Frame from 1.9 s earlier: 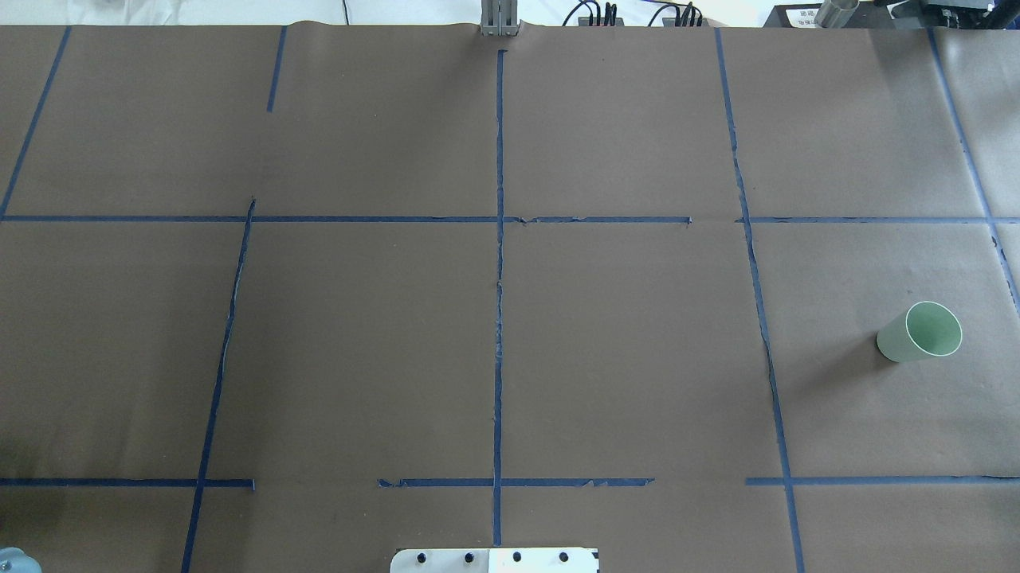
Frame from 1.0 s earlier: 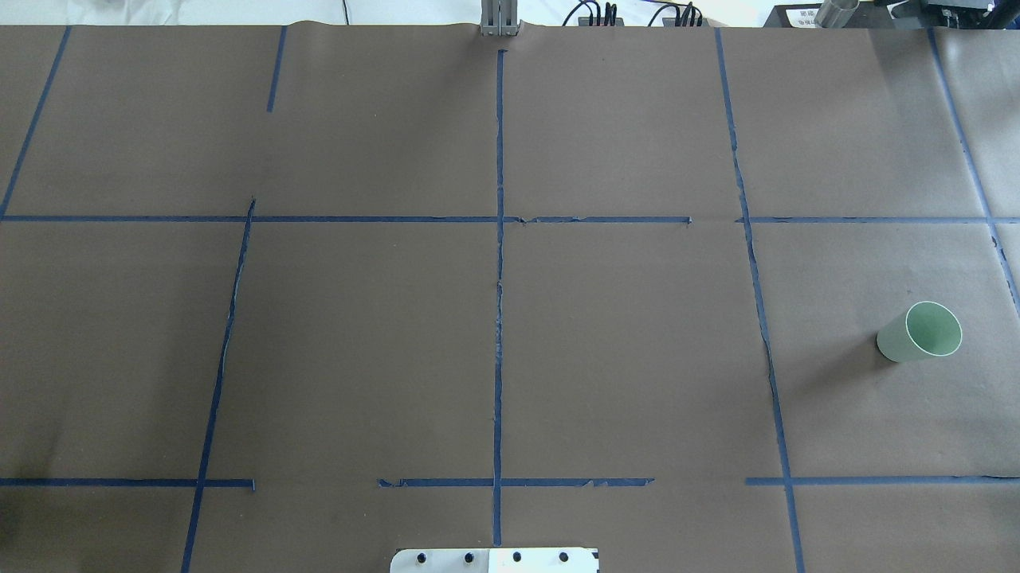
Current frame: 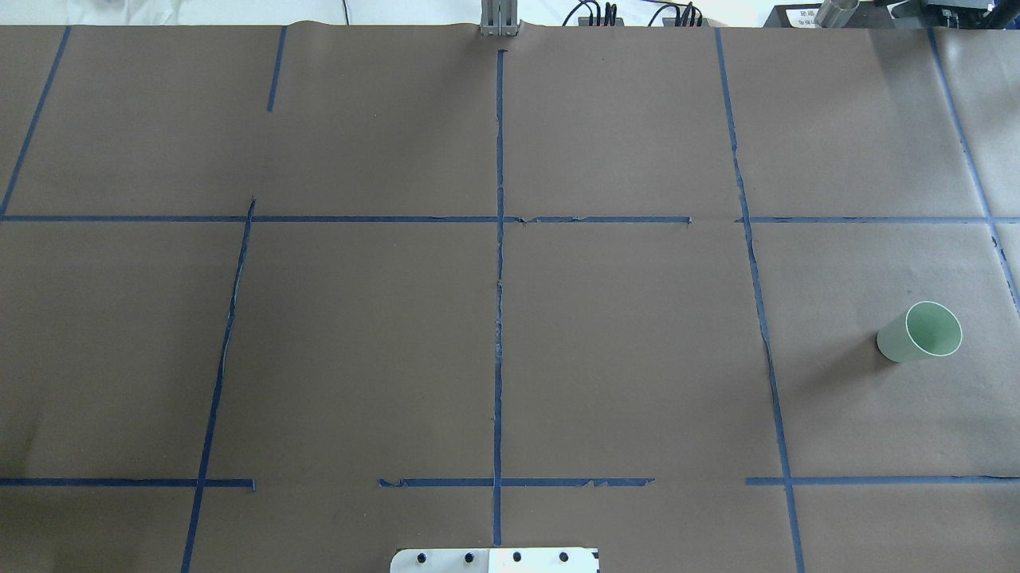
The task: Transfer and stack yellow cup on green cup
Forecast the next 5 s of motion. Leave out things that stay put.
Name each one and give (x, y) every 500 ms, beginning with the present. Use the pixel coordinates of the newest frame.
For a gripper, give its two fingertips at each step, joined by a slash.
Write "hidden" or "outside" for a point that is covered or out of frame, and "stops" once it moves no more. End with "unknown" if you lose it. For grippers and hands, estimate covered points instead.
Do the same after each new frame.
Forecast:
yellow cup: hidden hidden hidden hidden hidden (2, 33) (170, 6) (316, 13) (403, 38) (474, 71) (496, 101)
robot's left gripper: outside outside outside outside outside outside outside (304, 5)/(355, 11) (392, 43)/(442, 47) (457, 83)/(505, 83) (477, 111)/(525, 111)
robot's right gripper: outside outside outside outside outside outside outside outside (967, 185)/outside (804, 129)/(877, 136) (664, 79)/(741, 94)

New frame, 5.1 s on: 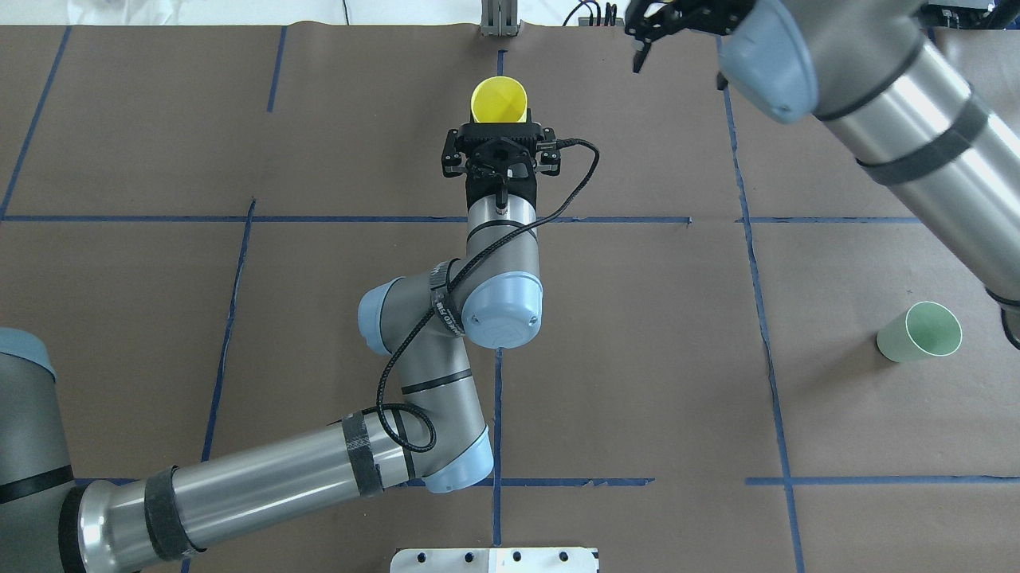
yellow cup: (499, 105) (504, 111) (504, 111) (504, 111) (504, 111) (504, 111) (505, 111) (504, 106) (517, 65) (532, 21) (605, 41)
robot's left gripper: (478, 113)/(525, 113) (483, 119)/(530, 119) (484, 119)/(531, 119) (484, 120)/(531, 120) (484, 120)/(532, 120) (484, 119)/(532, 119) (483, 119)/(531, 119) (472, 122)/(536, 124) (458, 130)/(522, 133) (451, 121)/(517, 128) (396, 60)/(464, 74)
robot's right gripper: (642, 70)/(719, 86) (518, 27)/(595, 39) (494, 80)/(566, 82) (508, 107)/(573, 103) (514, 121)/(567, 117) (522, 126)/(556, 123) (532, 123)/(542, 122) (534, 105)/(538, 105) (529, 22)/(533, 23) outside outside

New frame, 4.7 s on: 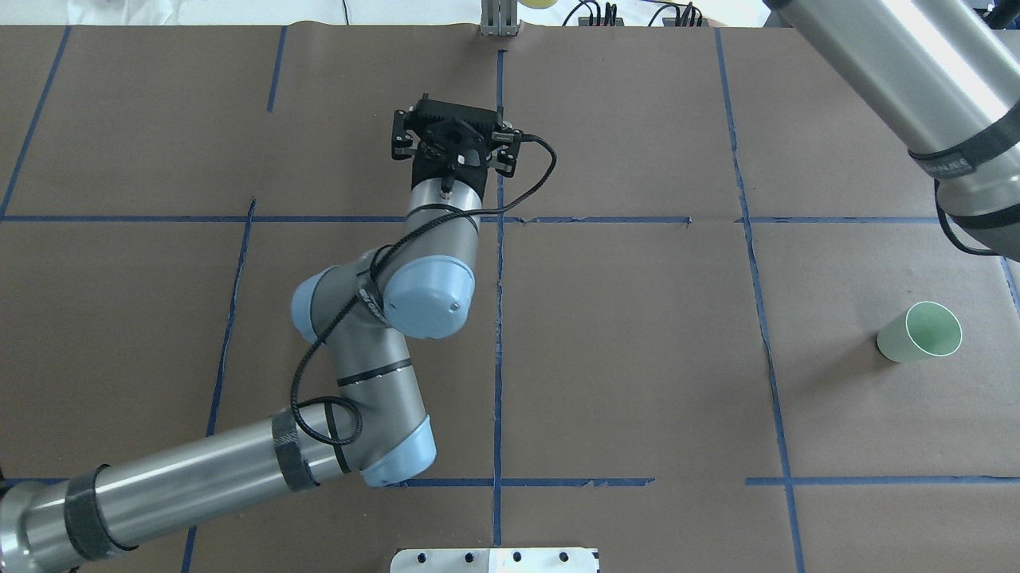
yellow cup: (539, 0) (662, 77) (786, 154) (909, 231) (960, 282) (968, 296) (965, 301) (943, 316) (928, 326) stops
robot's left gripper: (429, 97)/(496, 109) (374, 31)/(443, 46) (307, 33)/(371, 47) (260, 74)/(321, 78) (245, 97)/(304, 96) (243, 97)/(302, 95) (245, 97)/(303, 95) (245, 97)/(304, 95) (245, 96)/(304, 94) (234, 105)/(292, 107) (154, 99)/(213, 120)
robot's right gripper: outside (685, 18)/(688, 19) (821, 101)/(823, 101) (938, 219)/(941, 219) (996, 277)/(998, 276) (1003, 289)/(1005, 289) (994, 294)/(997, 294) (988, 297)/(993, 296) (968, 298)/(1016, 285) outside outside

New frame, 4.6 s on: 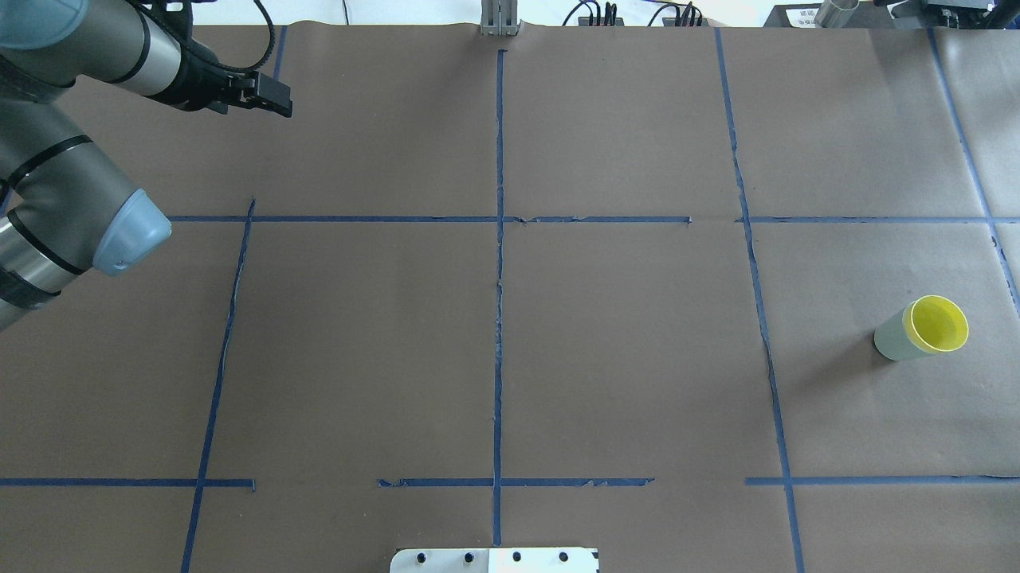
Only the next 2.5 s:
robot's left gripper: (229, 106)/(288, 110) (132, 100)/(190, 122) outside outside outside outside

